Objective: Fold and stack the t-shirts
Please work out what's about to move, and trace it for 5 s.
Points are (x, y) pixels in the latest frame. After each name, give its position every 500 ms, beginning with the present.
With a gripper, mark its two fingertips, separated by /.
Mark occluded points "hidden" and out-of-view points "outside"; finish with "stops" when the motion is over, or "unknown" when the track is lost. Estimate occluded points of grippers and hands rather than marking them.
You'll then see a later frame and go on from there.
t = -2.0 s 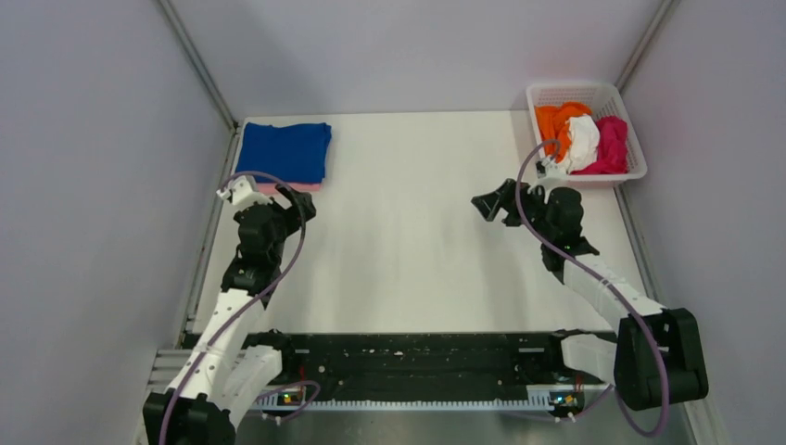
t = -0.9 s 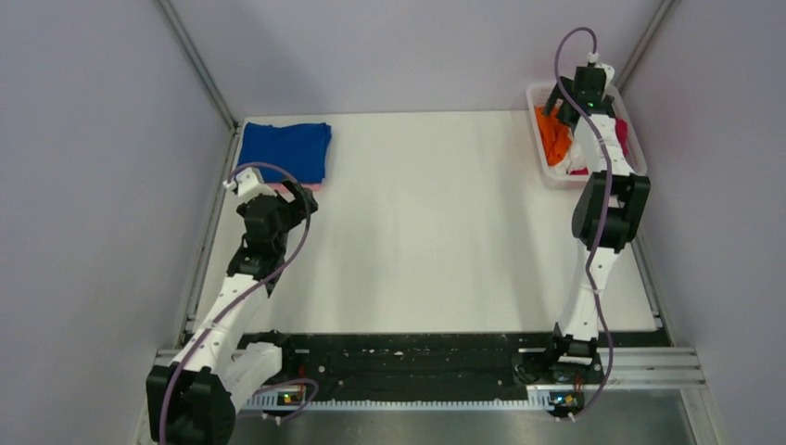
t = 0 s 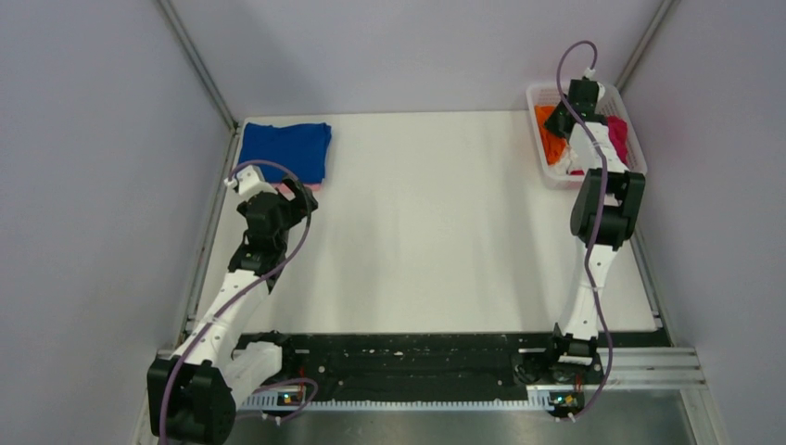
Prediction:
orange t-shirt: (561, 129) (565, 95) (532, 68) (414, 152) (388, 235) (395, 246) (397, 245) (398, 236) (399, 234) (392, 229) (382, 178)
robot's left gripper: (279, 207)/(307, 189) (280, 207)/(308, 189) (283, 208)/(311, 190) (283, 202)/(311, 185) (294, 219)/(319, 199) (295, 274)/(321, 253) (320, 283)/(320, 283) (327, 238)/(327, 238) (336, 231)/(336, 231) (332, 226)/(332, 226) (280, 176)/(280, 176)
robot's right gripper: (545, 127)/(546, 128) (572, 77)/(572, 78) outside (414, 61)/(414, 61) (477, 184)/(506, 198) (468, 197)/(501, 200) (418, 202)/(446, 191) (466, 221)/(493, 220) (455, 236)/(465, 237) (449, 225)/(449, 225) (489, 125)/(489, 125)

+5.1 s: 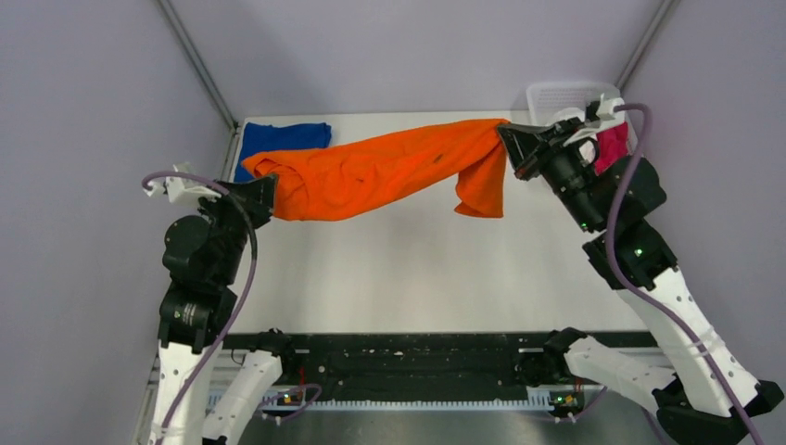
orange t-shirt: (381, 171) (388, 203) (402, 196) (388, 182) (401, 221) (413, 225) stops
robot's left gripper: (273, 174)/(273, 174) (274, 163)/(274, 163) (291, 167)/(291, 167) (272, 161)/(272, 161) (278, 165)/(278, 165) (297, 202)/(324, 181) (344, 260)/(377, 252) (364, 299)/(394, 302) (384, 287)/(384, 287) (344, 262)/(344, 262) (351, 262)/(351, 262)
robot's right gripper: (498, 123)/(499, 123) (503, 162)/(504, 161) (503, 169)/(503, 169) (510, 162)/(511, 162) (511, 171)/(512, 171) (473, 193)/(506, 195) (488, 213)/(520, 222) (490, 215)/(523, 223) (489, 220)/(522, 227) (458, 231)/(474, 230) (465, 233)/(471, 232)

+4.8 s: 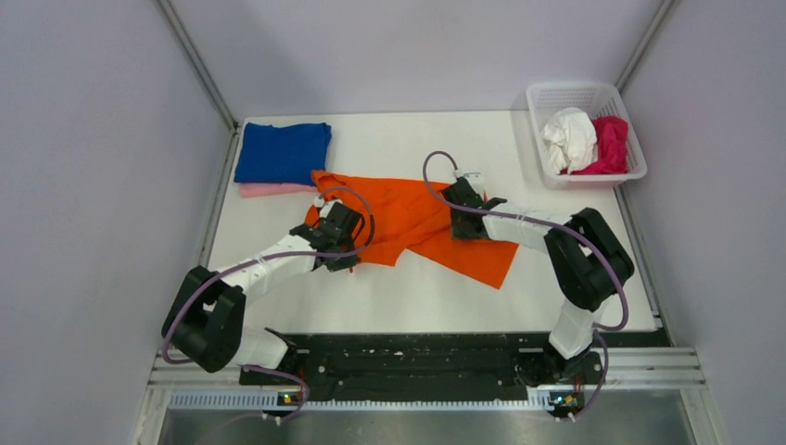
orange t-shirt: (413, 221) (414, 221) (421, 220) (388, 207) (385, 219) (412, 256) (416, 268) stops
robot's left gripper: (350, 263)/(350, 263) (349, 259)/(349, 259) (333, 197)/(333, 197) (236, 135)/(236, 135) (194, 108)/(194, 108) (309, 136)/(323, 132) (309, 163)/(341, 153) (326, 246)/(357, 234) stops
robot's right gripper: (460, 233)/(473, 232) (471, 233)/(471, 233) (506, 196)/(507, 196) (572, 143)/(572, 142) (608, 150)/(609, 149) (530, 213)/(533, 213) (511, 198)/(544, 208) (504, 239)/(524, 248) (503, 241)/(517, 248) (508, 240)/(510, 241) (510, 212)/(511, 212)

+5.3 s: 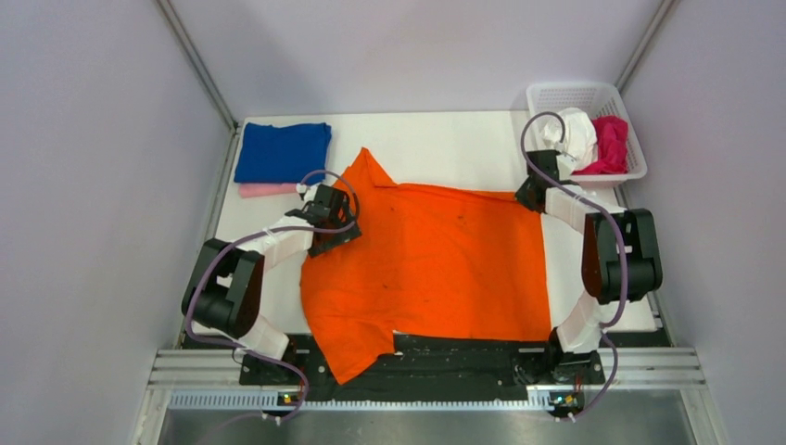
orange t-shirt: (420, 263) (421, 261) (421, 261) (421, 261) (421, 261) (421, 261) (421, 261) (421, 247) (421, 220) stops
robot's left gripper: (324, 249)/(354, 235) (329, 234)/(359, 220) (357, 192)/(385, 177) (375, 187)/(399, 171) (384, 173)/(407, 157) (392, 145)/(416, 132) (344, 193)/(376, 184) (344, 207)/(373, 198) (339, 178)/(366, 166) (343, 186)/(372, 175) (338, 303)/(373, 299)
robot's right gripper: (525, 200)/(525, 200) (506, 177)/(532, 194) (477, 211)/(507, 221) (479, 223)/(509, 234) (480, 223)/(510, 234) (486, 219)/(517, 230) (490, 222)/(522, 233) (481, 210)/(512, 219) (477, 169)/(506, 178) (494, 182)/(525, 194) (512, 216)/(542, 234)

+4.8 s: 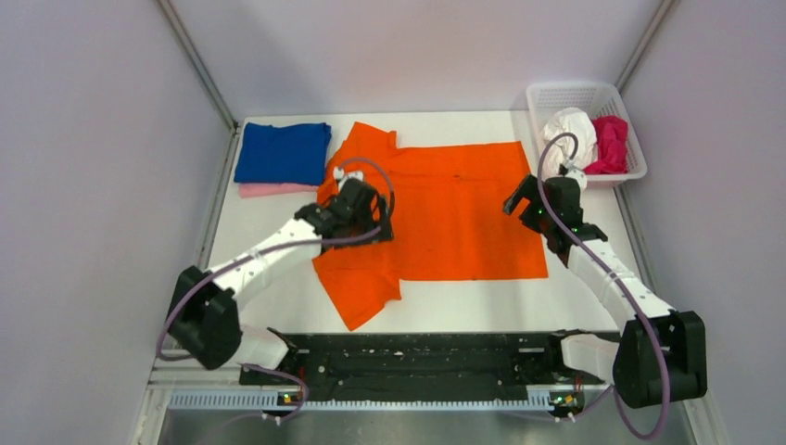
robot's left gripper: (354, 241)/(388, 234) (337, 319)/(365, 315) (355, 317)/(361, 316) (348, 320)/(348, 320) (348, 319)/(348, 319) (347, 318)/(347, 318) (344, 327)/(344, 327) (367, 274)/(367, 274) (345, 212)/(345, 212) (347, 197)/(347, 197) (332, 176)/(363, 173)
robot's right gripper: (507, 202)/(537, 219) (514, 219)/(544, 238) (524, 225)/(552, 247) (530, 257)/(553, 279) (531, 273)/(540, 282) (535, 273)/(535, 273) (536, 293)/(536, 294) (527, 277)/(527, 278) (528, 234)/(528, 234) (529, 225)/(529, 225) (524, 195)/(548, 215)

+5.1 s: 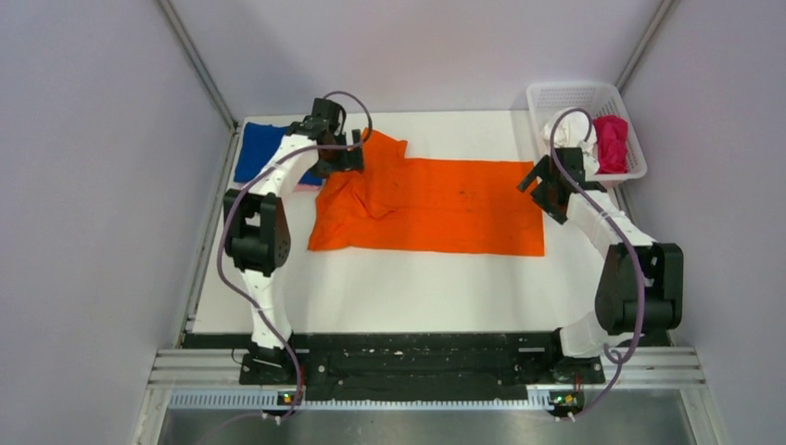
orange t-shirt: (425, 202) (424, 207) (424, 223) (425, 256) stops
robot's left gripper: (329, 178)/(360, 172) (333, 231)/(362, 219) (320, 264)/(348, 248) (306, 289)/(334, 269) (354, 274)/(383, 263) (369, 266)/(398, 255) (384, 233)/(413, 221) (362, 166)/(393, 157) (356, 171)/(378, 168) (366, 176)/(366, 176) (350, 172)/(350, 172)
robot's right gripper: (523, 191)/(549, 212) (481, 217)/(511, 231) (493, 249)/(521, 267) (500, 264)/(530, 281) (497, 247)/(526, 262) (501, 245)/(531, 261) (505, 244)/(535, 261) (511, 239)/(541, 257) (512, 238)/(543, 256) (513, 236)/(544, 254) (506, 188)/(537, 201)

